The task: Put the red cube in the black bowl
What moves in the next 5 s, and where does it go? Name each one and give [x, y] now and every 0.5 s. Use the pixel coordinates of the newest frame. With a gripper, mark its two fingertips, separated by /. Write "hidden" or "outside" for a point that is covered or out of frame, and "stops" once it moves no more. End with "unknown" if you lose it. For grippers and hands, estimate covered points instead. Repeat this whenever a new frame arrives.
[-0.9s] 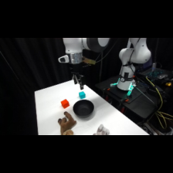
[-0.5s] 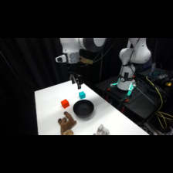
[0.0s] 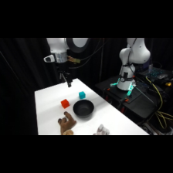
red cube: [65, 104] [65, 104] [65, 104] [65, 104] [65, 104] [65, 104] [64, 105] [65, 102] [66, 98] [76, 98] [81, 101]
gripper: [65, 83]/[71, 87] [59, 85]/[63, 90] [59, 90]/[64, 94] [61, 94]/[65, 99] [62, 98]/[66, 102] [64, 101]/[68, 105] [65, 104]/[68, 107] [65, 104]/[67, 107] [66, 98]/[69, 101] [77, 97]/[80, 101] [82, 100]/[86, 104]

